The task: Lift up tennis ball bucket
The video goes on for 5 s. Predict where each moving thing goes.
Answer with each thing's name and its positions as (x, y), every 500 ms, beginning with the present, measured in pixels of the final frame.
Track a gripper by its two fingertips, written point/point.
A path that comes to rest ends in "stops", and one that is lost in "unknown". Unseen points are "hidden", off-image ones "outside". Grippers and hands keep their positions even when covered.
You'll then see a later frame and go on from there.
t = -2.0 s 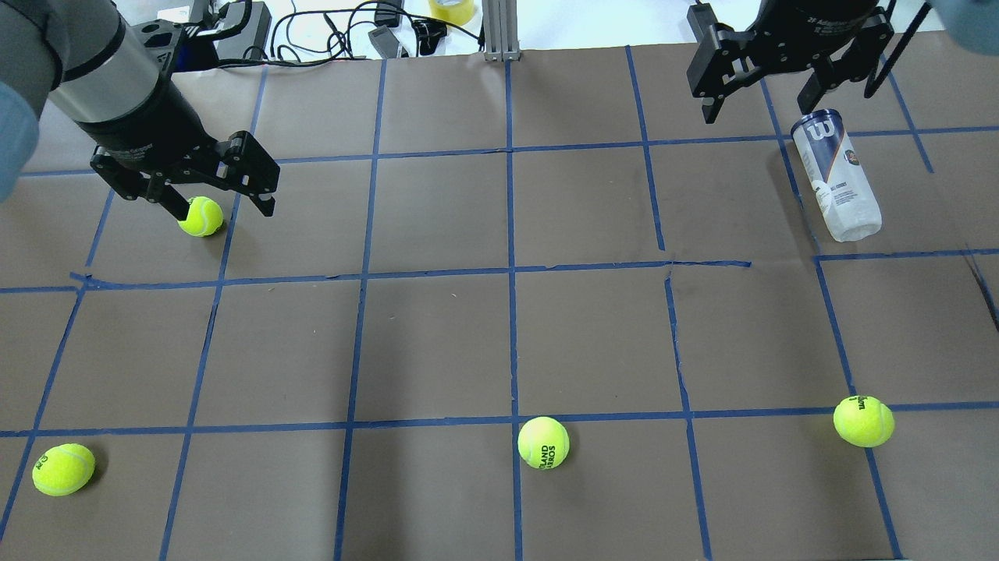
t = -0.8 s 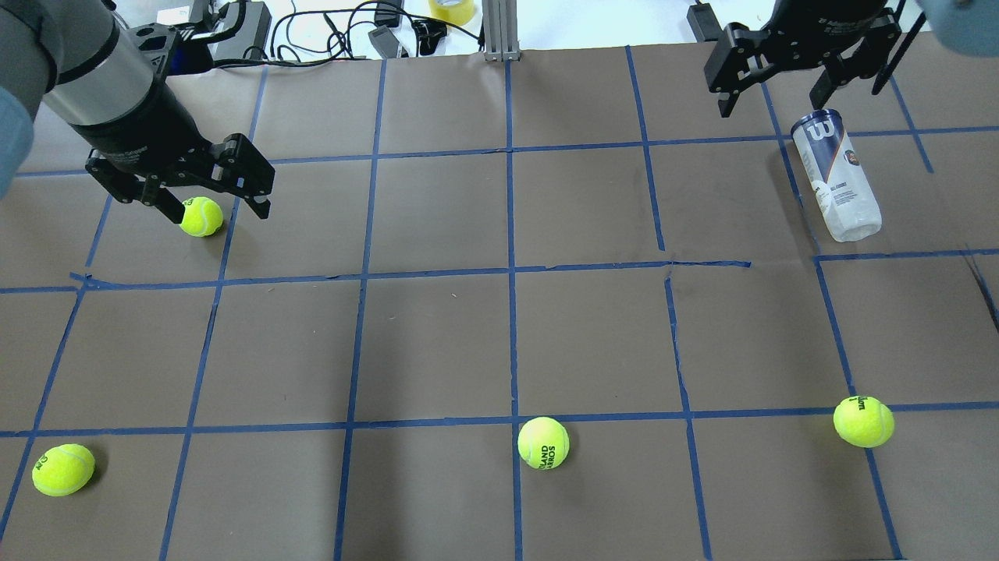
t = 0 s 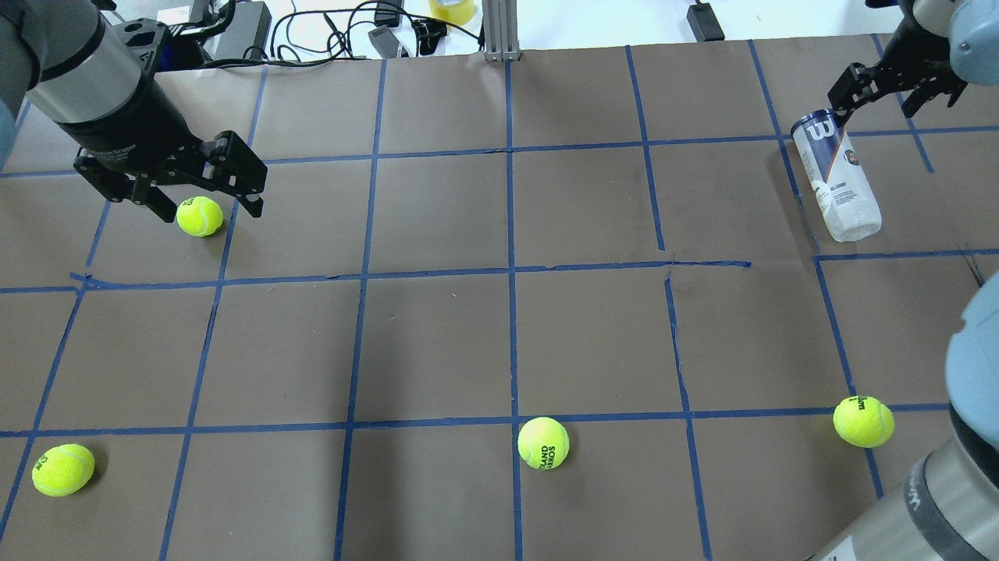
white and blue tennis ball can: (837, 175) (837, 175) (837, 175) (837, 175) (837, 175) (837, 171) (826, 155) (756, 132) (659, 130) (563, 157) (483, 192)
robot's left gripper: (177, 216)/(257, 211) (175, 216)/(255, 211) (161, 225)/(242, 220) (155, 227)/(236, 222) (154, 227)/(235, 222) (153, 228)/(234, 222) (157, 244)/(238, 238) (142, 246)/(223, 237) (132, 243)/(213, 233) (129, 235)/(210, 225) (106, 223)/(186, 210)
robot's right gripper: (842, 120)/(906, 111) (821, 146)/(876, 139) (809, 169)/(860, 163) (805, 180)/(855, 172) (805, 180)/(854, 171) (807, 180)/(847, 173) (805, 162)/(843, 154) (750, 135)/(784, 117) (637, 147)/(662, 120) (548, 174)/(558, 139) (477, 219)/(474, 181)

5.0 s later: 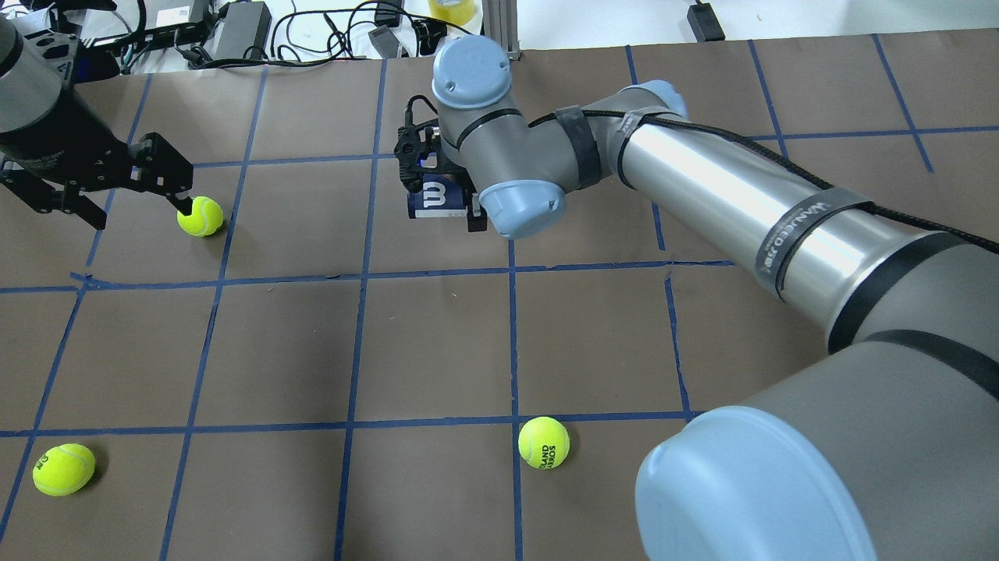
white and blue tennis ball can: (481, 193) (450, 221) (445, 231) stops
robot's left gripper: (106, 223)/(186, 210) (100, 223)/(181, 210) (102, 224)/(182, 210) (106, 225)/(185, 211) (110, 223)/(187, 209) (139, 217)/(212, 200) (230, 210)/(284, 185) (293, 204)/(334, 176) (323, 216)/(360, 195) (353, 227)/(388, 208) (368, 233)/(401, 213)
robot's right gripper: (476, 220)/(472, 182) (448, 243)/(440, 207) (445, 256)/(441, 219) (445, 263)/(441, 214) (441, 248)/(441, 198) (458, 218)/(462, 165) (529, 177)/(545, 124) (625, 155)/(656, 105) (699, 147)/(757, 111) (715, 147)/(802, 132) (683, 150)/(775, 144)

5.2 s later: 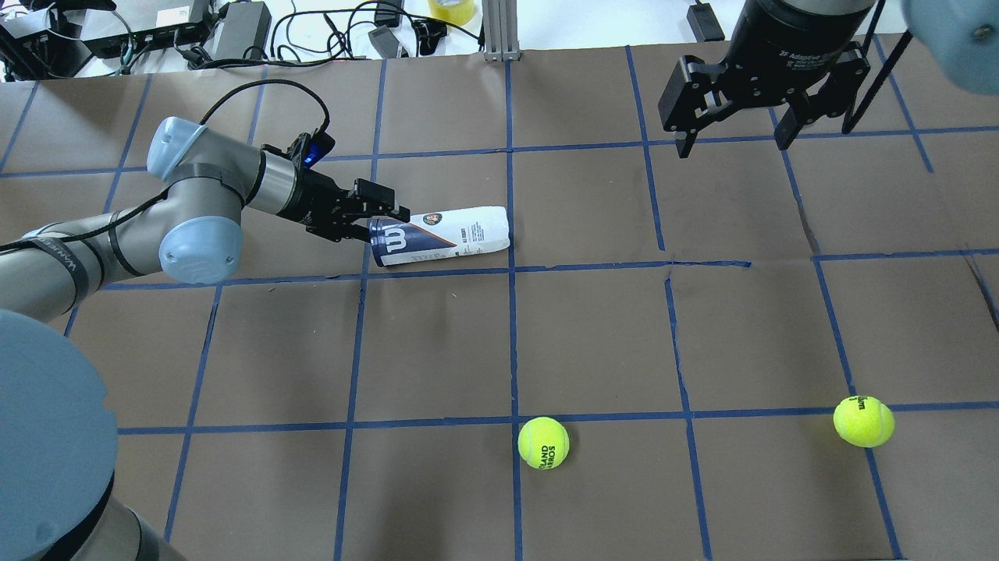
white and blue tennis ball can: (440, 235) (440, 235) (438, 218) (420, 202) (399, 186) stops
robot's left gripper: (373, 237)/(406, 217) (380, 242)/(413, 222) (391, 214)/(400, 208) (380, 161)/(381, 160) (383, 144)/(383, 144) (390, 156)/(390, 156) (394, 156)/(394, 156) (387, 158)/(411, 156) (366, 135)/(429, 130) (319, 120)/(388, 118) (202, 132)/(276, 128)

